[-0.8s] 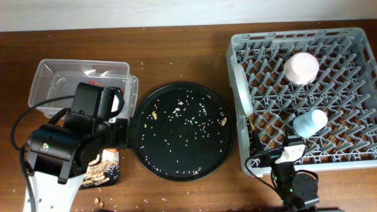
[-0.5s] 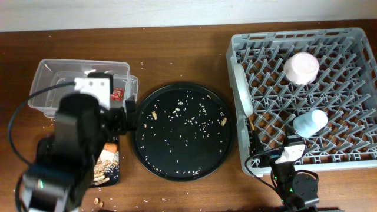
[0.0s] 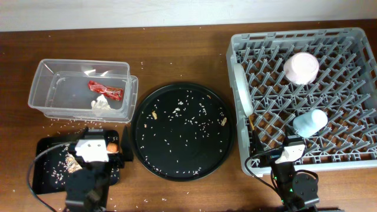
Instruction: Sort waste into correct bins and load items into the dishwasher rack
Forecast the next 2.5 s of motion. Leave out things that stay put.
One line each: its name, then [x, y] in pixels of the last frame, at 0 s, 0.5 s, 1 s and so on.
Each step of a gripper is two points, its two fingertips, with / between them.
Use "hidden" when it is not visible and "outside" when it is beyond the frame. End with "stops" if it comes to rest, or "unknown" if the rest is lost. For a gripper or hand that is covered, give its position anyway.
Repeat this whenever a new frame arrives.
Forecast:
robot's left gripper: [89, 127]/[125, 126] [99, 136]/[131, 135] stops

